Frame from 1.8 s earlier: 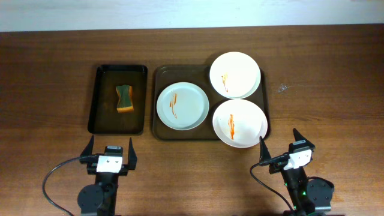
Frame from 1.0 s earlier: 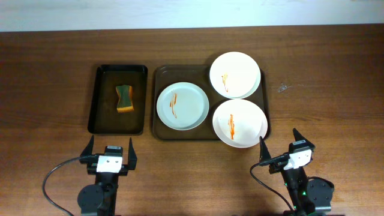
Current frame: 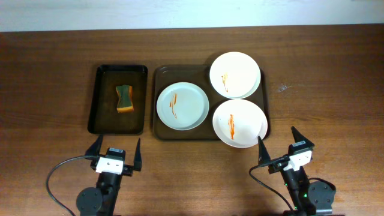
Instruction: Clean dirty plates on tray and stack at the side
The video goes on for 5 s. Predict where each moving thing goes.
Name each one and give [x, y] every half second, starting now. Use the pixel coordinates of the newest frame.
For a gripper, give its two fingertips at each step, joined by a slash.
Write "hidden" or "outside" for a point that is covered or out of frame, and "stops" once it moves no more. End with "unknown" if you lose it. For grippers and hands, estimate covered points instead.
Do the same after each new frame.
green and orange sponge: [125, 98] [125, 98] [125, 98] [125, 98] [125, 98] [127, 98] [131, 96] [137, 94] [155, 98] [173, 101] [169, 100]
robot's left gripper: [102, 133]/[136, 138] [105, 106]/[138, 114] [105, 67]/[134, 65] [100, 69]/[129, 64] [120, 89]/[142, 85] [123, 98]/[131, 97] [134, 89]/[134, 89] [136, 88]/[136, 88] [175, 99]/[175, 99] [175, 95]/[175, 95] [187, 101]/[187, 101]
robot's right gripper: [260, 137]/[291, 128] [264, 108]/[297, 95] [199, 81]/[217, 81] [203, 98]/[210, 99] [204, 101]/[204, 101] [204, 101]/[204, 101] [204, 105]/[204, 105] [203, 104]/[203, 104] stops

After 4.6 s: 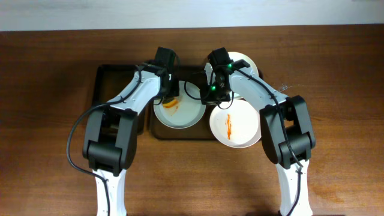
green and orange sponge: [170, 100] [168, 100] [167, 101] [166, 102] [166, 102] [166, 102] [148, 97] [128, 91] [126, 91] stops
pale blue plate: [179, 105] [179, 104] [179, 102] [179, 101] [179, 101] [178, 101] [178, 101] [182, 100] [193, 97] [215, 91] [254, 83]
robot's left gripper: [168, 95]/[168, 95] [184, 98]/[184, 98] [173, 106]/[173, 106] [170, 106]/[170, 106] [169, 98]/[169, 98] [180, 92]/[180, 92] [164, 105]/[164, 105] [124, 85]/[124, 85] [123, 82]/[123, 82] stops
robot's right gripper: [202, 102]/[202, 102] [202, 99]/[202, 99] [201, 100]/[201, 100] [201, 99]/[201, 99] [201, 99]/[201, 99] [201, 99]/[201, 99] [201, 99]/[201, 99] [199, 102]/[199, 102] [231, 83]/[231, 83] [209, 77]/[209, 77] [217, 85]/[218, 85]

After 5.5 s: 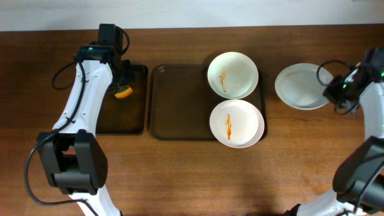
green and orange sponge: [123, 90] [123, 90] [123, 90] [123, 90] [127, 92] [146, 105] [166, 117] [181, 127] [182, 126] [183, 125] [175, 110]
pale blue plate: [304, 86] [298, 100] stops
pinkish white plate: [236, 124] [236, 124] [228, 120] [193, 108] [185, 111] [184, 111] [183, 112] [182, 112] [182, 111] [182, 110] [184, 101]
robot's left gripper: [120, 82]/[120, 82] [120, 82]/[120, 82] [120, 82]/[120, 82] [120, 82]/[120, 82] [120, 82]/[120, 82] [149, 83]/[149, 83] [177, 103]/[177, 103] [175, 117]/[175, 117] [182, 118]/[182, 118] [180, 126]/[180, 126] [172, 104]/[172, 104]
robot's right gripper: [329, 98]/[329, 98] [304, 106]/[308, 111] [256, 129]/[261, 131] [212, 113]/[212, 113] [209, 109]/[217, 111] [206, 111]/[206, 111] stops

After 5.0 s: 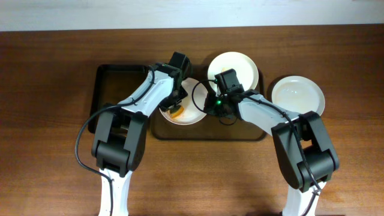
green and orange sponge: [175, 110] [172, 101] [174, 99] [169, 113] [173, 110] [170, 108] [166, 100] [157, 92] [152, 86] stops
pinkish white plate: [184, 101] [183, 103] [182, 106] [180, 113] [181, 107] [181, 108] [182, 107] [195, 100] [207, 93] [222, 78] [291, 88]
robot's left gripper: [172, 104]/[172, 104] [177, 95]/[177, 95] [188, 91]/[188, 91] [166, 117]/[166, 117] [171, 96]/[171, 96] [183, 108]/[183, 108] [168, 95]/[168, 95] [152, 80]/[152, 80] [153, 77]/[153, 77] stops
robot's right gripper: [206, 108]/[206, 108] [206, 108]/[206, 108] [206, 108]/[206, 108] [204, 109]/[204, 109] [204, 109]/[204, 109] [205, 108]/[205, 108] [203, 107]/[206, 108] [206, 111]/[206, 111] [228, 85]/[228, 85] [229, 85]/[229, 85] [328, 98]/[328, 98]

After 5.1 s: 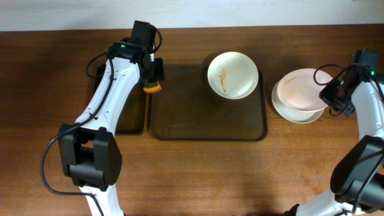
green and orange sponge: [152, 86] [152, 86] [152, 86] [152, 86] [152, 86] [162, 90] [177, 97] [193, 103] [191, 103] [186, 101] [185, 97]
pinkish white plate: [305, 90] [298, 98] stops
cream white plate: [233, 75] [233, 75] [225, 91] [212, 110] [202, 99] [199, 95] stops
robot's left gripper: [152, 76]/[152, 76] [152, 76]/[152, 76] [152, 76]/[152, 76] [152, 76]/[152, 76] [153, 75]/[153, 75] [169, 78]/[169, 78] [179, 83]/[179, 83] [198, 100]/[198, 100] [181, 89]/[181, 89] [198, 89]/[198, 89] [203, 108]/[203, 108]
robot's right gripper: [331, 102]/[331, 102] [265, 76]/[276, 83] [240, 114]/[241, 114] [229, 101]/[240, 97] [222, 102]/[222, 103] [220, 98]/[227, 101] [221, 99]/[221, 99] stops

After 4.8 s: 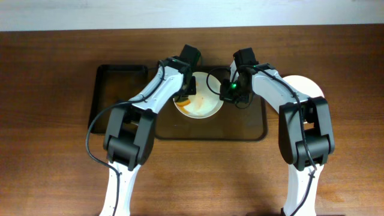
green and orange sponge: [183, 100] [187, 94] [188, 87] [173, 75] [161, 69] [157, 67] [158, 68] [158, 68] [158, 68] [154, 68] [121, 74]
cream white plate: [199, 95] [199, 95] [198, 95] [204, 95] [220, 96] [222, 94] [222, 84] [247, 62] [278, 70] [297, 84] [298, 98]
robot's left gripper: [183, 95]/[183, 95] [210, 102]/[210, 102] [184, 86]/[184, 86] [173, 62]/[173, 62] [159, 56]/[159, 56] [160, 58]/[160, 58] [160, 58]/[160, 58] [160, 58]/[160, 58] [160, 58]/[160, 58] [161, 57]/[161, 57] [124, 66]/[124, 66]
robot's right gripper: [221, 98]/[221, 98] [221, 98]/[221, 98] [221, 98]/[221, 98] [220, 96]/[220, 96] [258, 79]/[258, 79] [246, 100]/[254, 102] [248, 94]/[248, 94] [265, 64]/[265, 64] [265, 74]/[265, 74] [332, 101]/[332, 101] [305, 87]/[319, 95]

